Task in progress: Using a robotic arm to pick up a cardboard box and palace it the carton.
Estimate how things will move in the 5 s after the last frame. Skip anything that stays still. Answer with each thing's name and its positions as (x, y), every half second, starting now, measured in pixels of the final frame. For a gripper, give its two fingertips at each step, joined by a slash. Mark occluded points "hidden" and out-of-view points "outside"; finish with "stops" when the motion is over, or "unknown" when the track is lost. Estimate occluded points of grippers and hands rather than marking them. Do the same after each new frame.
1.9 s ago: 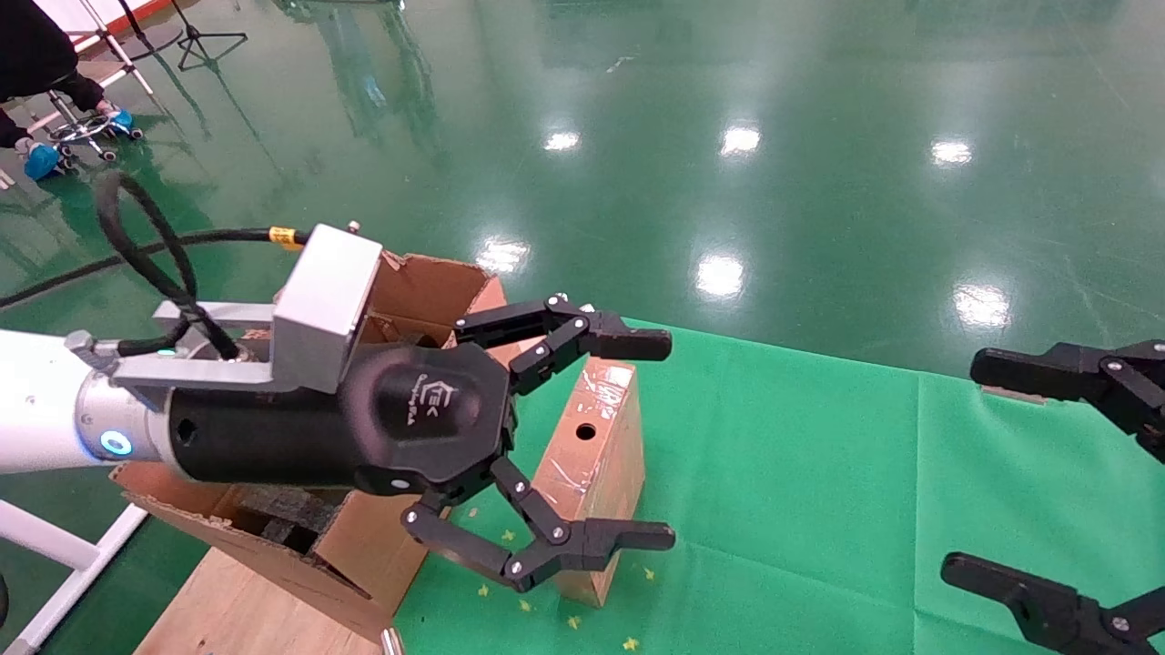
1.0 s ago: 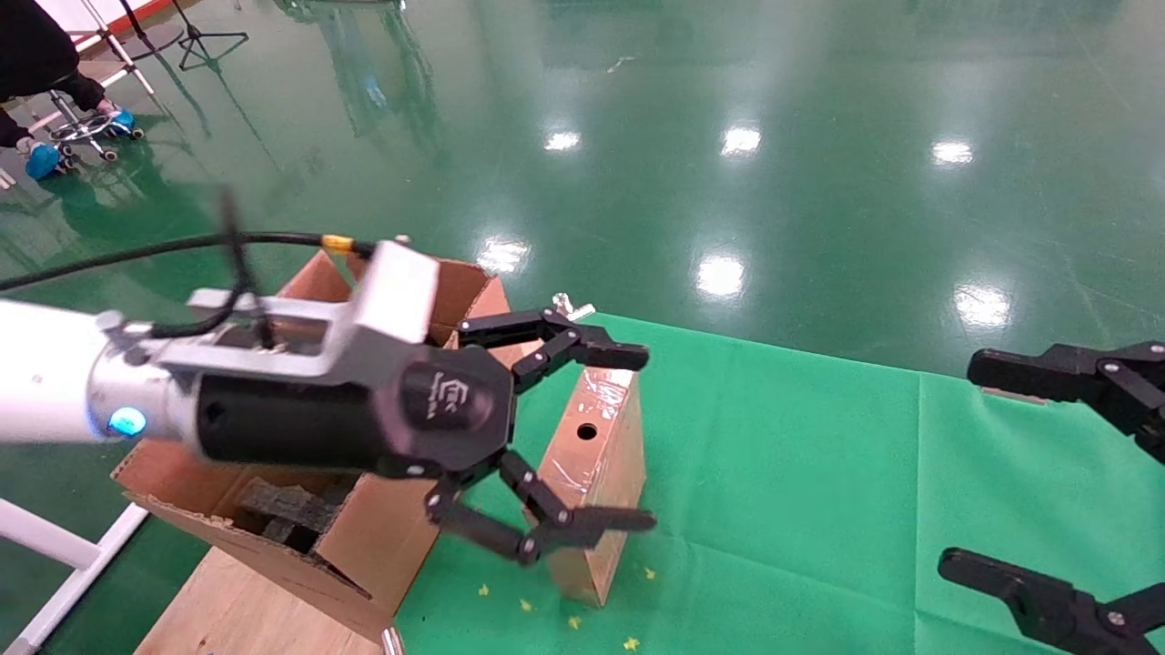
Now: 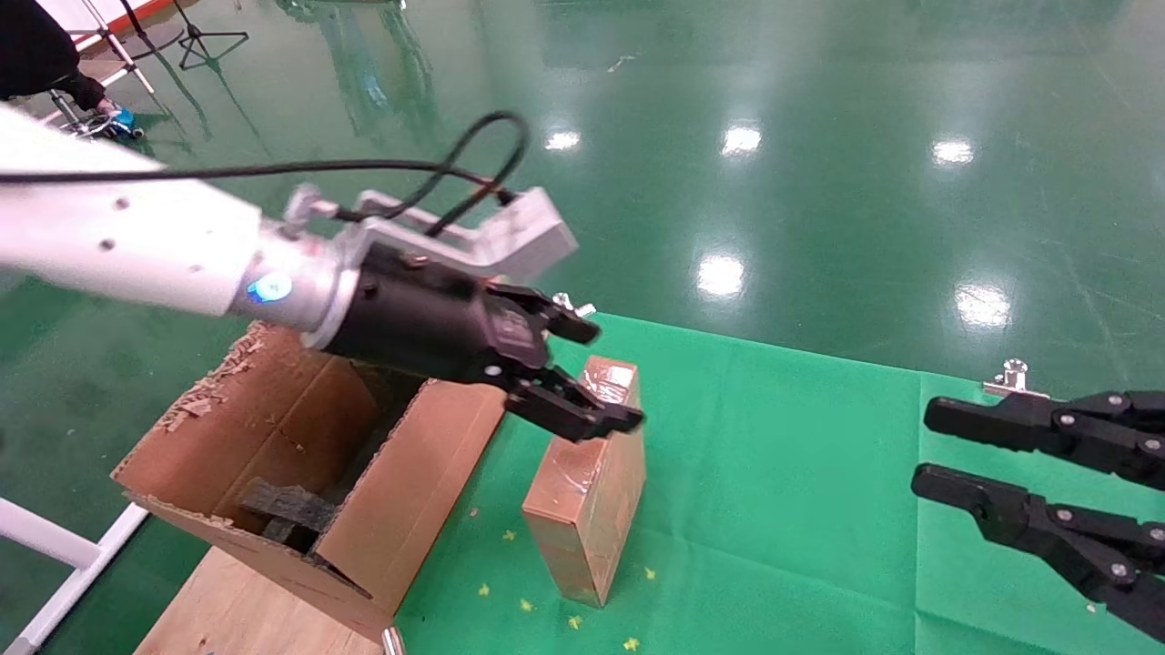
small brown cardboard box: (586, 480) (586, 480) (579, 479) (588, 480) (586, 480) (586, 480) (588, 480) (500, 344) (411, 207) (364, 288) (316, 368)
robot's left gripper: (642, 430)/(613, 353) (621, 447)/(577, 389) (624, 428)/(572, 377) (623, 437)/(570, 389) (632, 474)/(582, 420) (631, 475)/(583, 421) (630, 470)/(590, 426) (616, 414)/(595, 391) (427, 218)/(413, 204) (288, 297)/(274, 286) (273, 349)/(260, 341)
robot's right gripper: (1104, 547)/(1113, 464) (1098, 515)/(1101, 488) (1098, 506)/(1099, 496) (1098, 506)/(1099, 496) (1098, 506)/(1099, 496) (1098, 510)/(1100, 492) (1102, 542)/(1111, 467) (1129, 596)/(1144, 437) (1153, 628)/outside stops

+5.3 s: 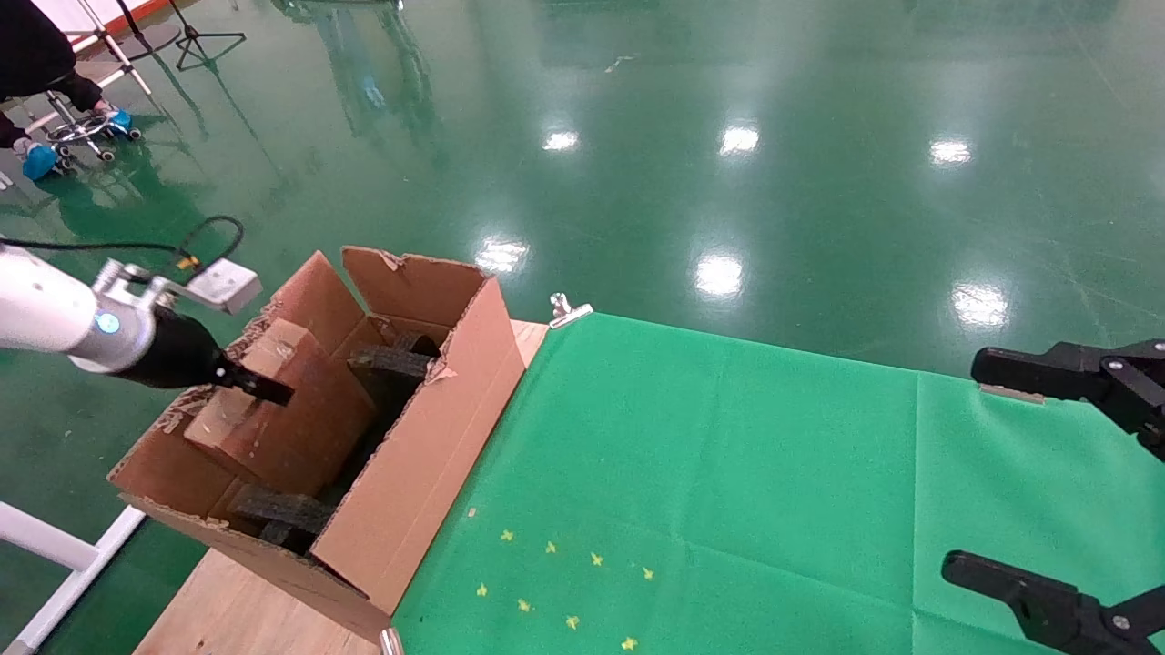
small brown cardboard box: (288, 417) (294, 432) (299, 433) (330, 459) (349, 479) (349, 479) (349, 479) (349, 479) (349, 479) hidden hidden
robot's left gripper: (288, 386)/(275, 378) (294, 417)/(281, 411) (295, 420)/(279, 412) (298, 408)/(268, 393) (338, 323)/(293, 300) (391, 320)/(347, 293) (480, 330)/(443, 294) (555, 349)/(525, 298) (626, 399)/(607, 313) (663, 513)/(662, 357) (663, 533)/(666, 366)

